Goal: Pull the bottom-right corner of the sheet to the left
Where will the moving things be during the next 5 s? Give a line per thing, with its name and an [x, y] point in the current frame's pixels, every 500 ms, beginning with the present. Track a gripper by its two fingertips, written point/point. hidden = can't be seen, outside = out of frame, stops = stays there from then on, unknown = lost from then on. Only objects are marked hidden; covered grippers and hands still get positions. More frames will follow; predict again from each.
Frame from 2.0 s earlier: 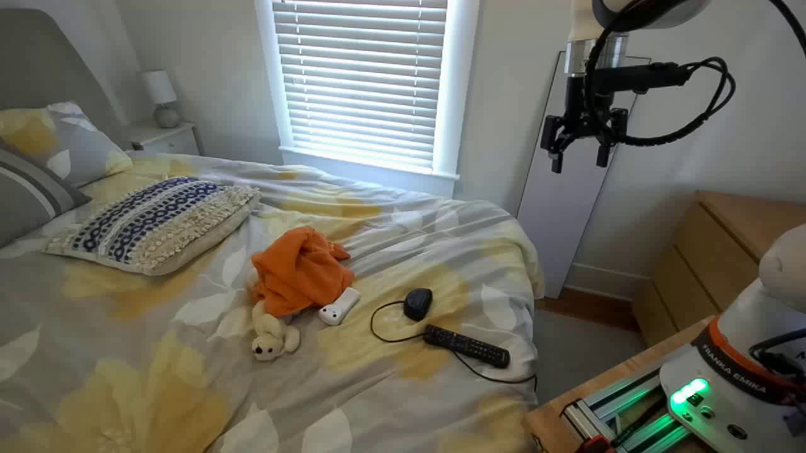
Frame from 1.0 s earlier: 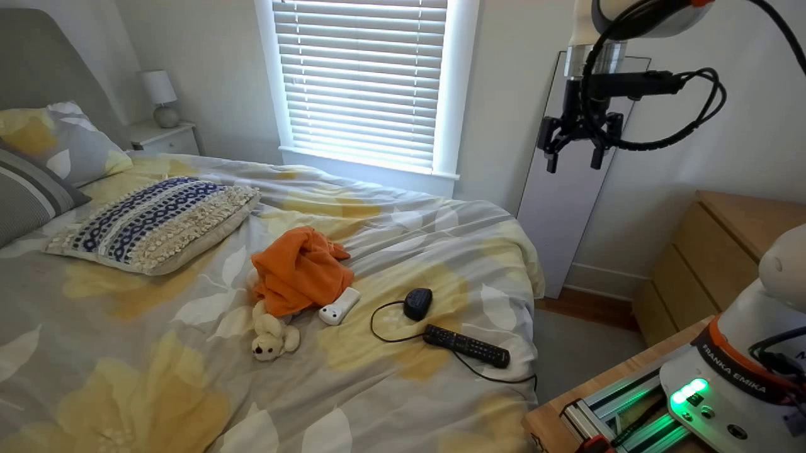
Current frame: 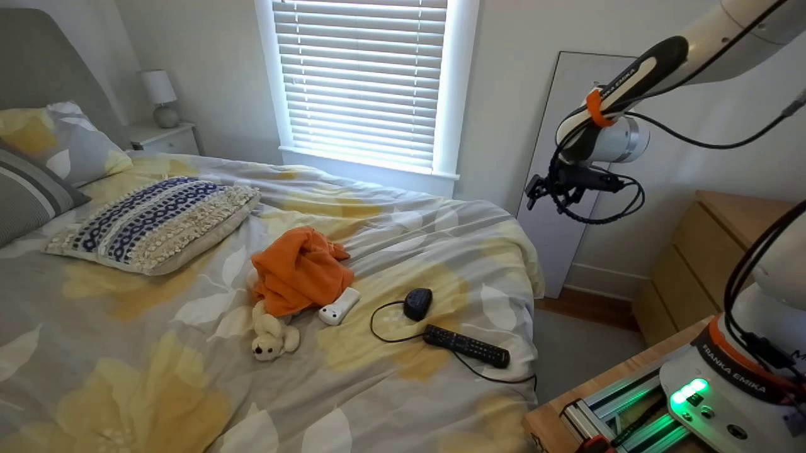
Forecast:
gripper: [558, 211]/[530, 209] [551, 213]/[525, 211] [547, 210]/[522, 207] [535, 221]/[511, 213] [533, 230]/[511, 221] [531, 236]/[511, 227] [520, 237]/[512, 233] [516, 234]/[515, 234] [522, 230]/[521, 230] [512, 211]/[511, 211] [487, 208]/[486, 208]

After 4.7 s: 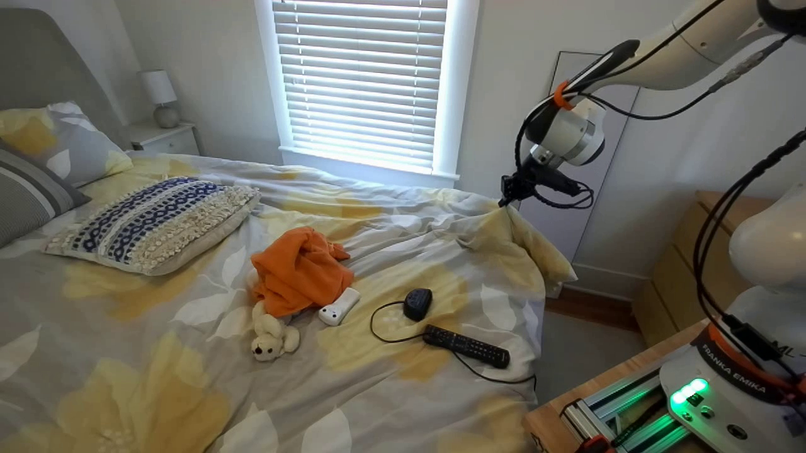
grey and yellow floral sheet: [272, 312] [271, 312] [270, 312] [269, 312] [267, 315] [265, 317] [263, 318] [258, 320] [248, 323] [237, 325] [228, 326]
gripper: [501, 206]/[500, 206] [484, 208]/[483, 208] [487, 209]/[487, 208] [475, 231]/[474, 232] [445, 251]/[444, 252] [426, 272]/[425, 274] [426, 270]/[425, 271] [390, 303]/[390, 305] [343, 356]/[343, 358] [307, 395]/[308, 398] [266, 423]/[267, 426]

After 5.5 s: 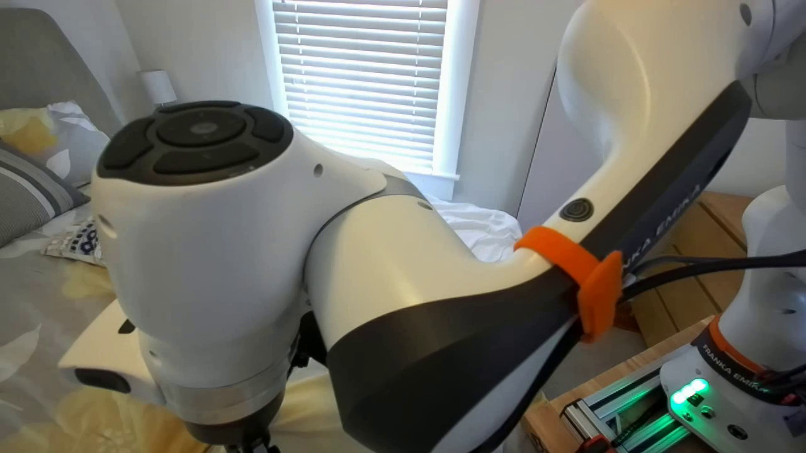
grey and yellow floral sheet: [219, 327] [211, 327] [203, 327] [198, 327] [203, 326] [222, 322] stops
gripper: [242, 446]/[244, 448] [241, 439]/[243, 441] outside outside outside outside outside [159, 430]/outside [190, 392]/outside [204, 376]/[173, 451] [290, 276]/[263, 313]

